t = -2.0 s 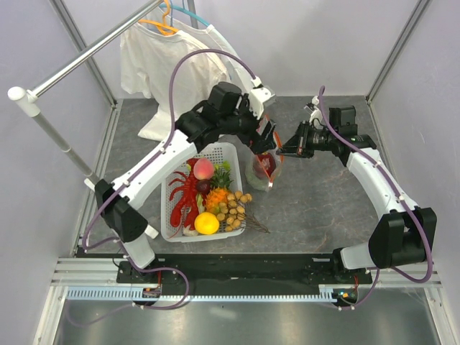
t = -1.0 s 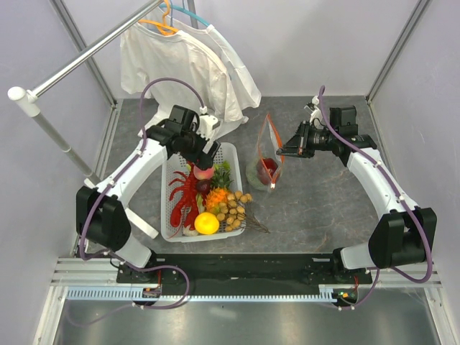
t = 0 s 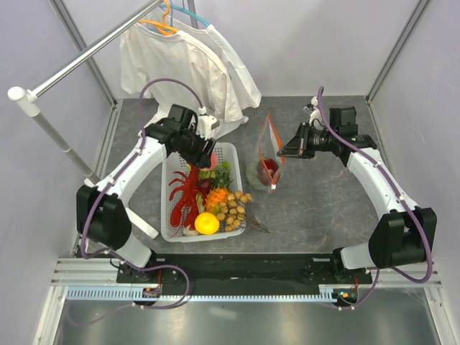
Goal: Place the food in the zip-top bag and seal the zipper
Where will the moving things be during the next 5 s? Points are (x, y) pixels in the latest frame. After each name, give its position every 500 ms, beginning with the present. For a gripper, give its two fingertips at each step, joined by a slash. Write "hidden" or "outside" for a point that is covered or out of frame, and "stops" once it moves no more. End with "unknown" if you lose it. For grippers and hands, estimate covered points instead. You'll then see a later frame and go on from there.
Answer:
clear zip-top bag with orange zipper: (265, 159) (266, 160) (266, 161) (266, 159) (269, 158) (271, 160) (272, 160) (275, 156) (279, 161) (280, 166) (280, 169)
pink peach: (208, 161) (251, 129) (278, 136) (266, 145) (263, 147) (261, 148) (259, 147) hidden (260, 157) (260, 162) (261, 163)
dark red apple: (267, 170) (268, 170) (269, 170) (270, 171) (275, 170) (278, 173) (278, 172) (280, 161) (286, 156) (285, 161) (286, 165)
round green vegetable: (260, 174) (261, 174) (262, 174) (263, 173) (270, 174) (273, 175) (275, 175) (275, 169) (284, 174) (284, 179) (283, 181)
robot's left gripper: (199, 157)/(209, 165) (243, 123)/(250, 139) (268, 132)/(276, 145) (257, 126)/(271, 146) (260, 139)/(257, 165) (274, 165)/(265, 186) (274, 169)/(274, 169) (278, 150)/(278, 150) (286, 141)/(286, 141) (288, 152)/(288, 152) (289, 155)/(289, 155)
robot's right gripper: (278, 153)/(278, 153) (279, 154)/(279, 154) (280, 151)/(280, 151) (282, 146)/(282, 146) (280, 142)/(280, 142) (275, 145)/(275, 145) (269, 146)/(271, 146) (296, 153)/(308, 147) (303, 159)/(310, 152) (301, 157)/(306, 150) (301, 158)/(301, 158)

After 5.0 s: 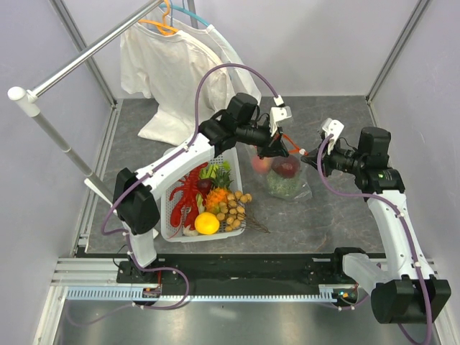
clear zip-top bag with orange zipper: (280, 169) (281, 170) (283, 175) (284, 177) (284, 178) (283, 178) (281, 177) stops
dark red apple: (286, 165) (287, 168) (288, 172) stops
round green vegetable: (283, 181) (284, 183) (286, 187) stops
robot's left gripper: (289, 155)/(289, 155) (285, 143)/(285, 161) (302, 152)/(296, 170) (306, 157)/(302, 170) (309, 165)/(307, 169) (300, 164)/(300, 166) (284, 155)/(284, 157) (251, 146)/(251, 147) (243, 144)/(242, 145) (251, 135)/(249, 149) (267, 149)/(266, 156)
robot's right gripper: (301, 158)/(301, 158) (302, 162)/(302, 162) (303, 165)/(303, 165) (304, 168)/(304, 168) (304, 169)/(304, 169) stops

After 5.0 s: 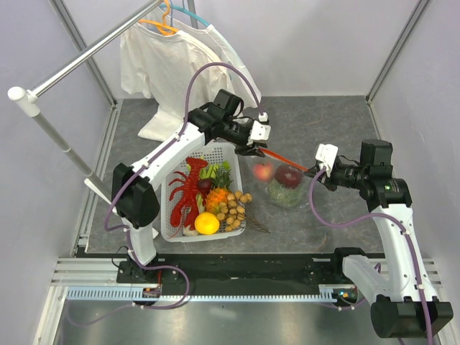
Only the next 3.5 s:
clear zip-top bag with orange zipper: (279, 177) (278, 176) (277, 174) (275, 169) (279, 155) (284, 176) (285, 185) (285, 184)
pink peach: (263, 170) (261, 170) (259, 169) (255, 162) (254, 152) hidden (277, 188) (277, 188)
dark red apple: (288, 175) (288, 173) (287, 170) (285, 164) (293, 150) (297, 180) (298, 196) (298, 196)
round green vegetable: (285, 190) (284, 188) (283, 186) (277, 181) (280, 161) (286, 163) (289, 167) (289, 167)
robot's left gripper: (267, 148)/(265, 156) (268, 154)/(268, 156) (270, 151)/(267, 163) (269, 147)/(269, 147) (270, 126)/(270, 126) (284, 196)/(284, 197) (292, 137)/(299, 160) (210, 112)/(226, 128)
robot's right gripper: (304, 172)/(304, 172) (304, 170)/(304, 170) (304, 170)/(304, 170) (299, 169)/(306, 158) (326, 114)/(341, 114) (325, 118)/(338, 120) (323, 126)/(336, 128) (319, 144)/(335, 145)

